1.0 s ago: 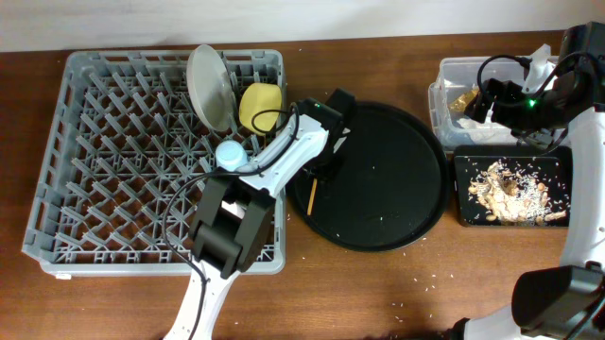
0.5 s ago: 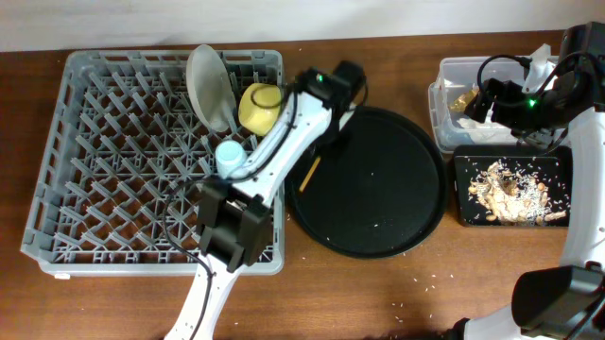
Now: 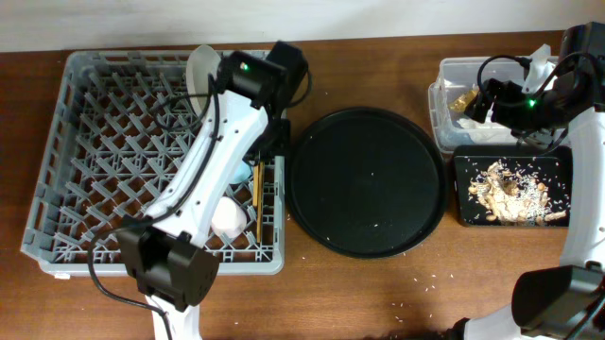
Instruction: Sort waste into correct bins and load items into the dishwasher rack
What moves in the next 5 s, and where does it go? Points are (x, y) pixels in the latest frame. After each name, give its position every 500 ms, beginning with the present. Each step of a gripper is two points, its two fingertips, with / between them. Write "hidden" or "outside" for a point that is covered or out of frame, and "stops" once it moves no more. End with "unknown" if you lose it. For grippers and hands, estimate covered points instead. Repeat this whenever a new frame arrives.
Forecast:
robot's left gripper: (260, 153)/(260, 153) (256, 158)/(280, 159) (217, 103)/(275, 107) (216, 103)/(274, 107) (216, 103)/(274, 108) (216, 103)/(274, 108) (180, 73)/(242, 78) (118, 198)/(176, 192) (136, 221)/(189, 215) stops
robot's right gripper: (466, 111)/(509, 130) (466, 111)/(509, 130) (464, 111)/(508, 129) (424, 129)/(486, 115) (415, 204)/(464, 195) (410, 210)/(457, 202) stops

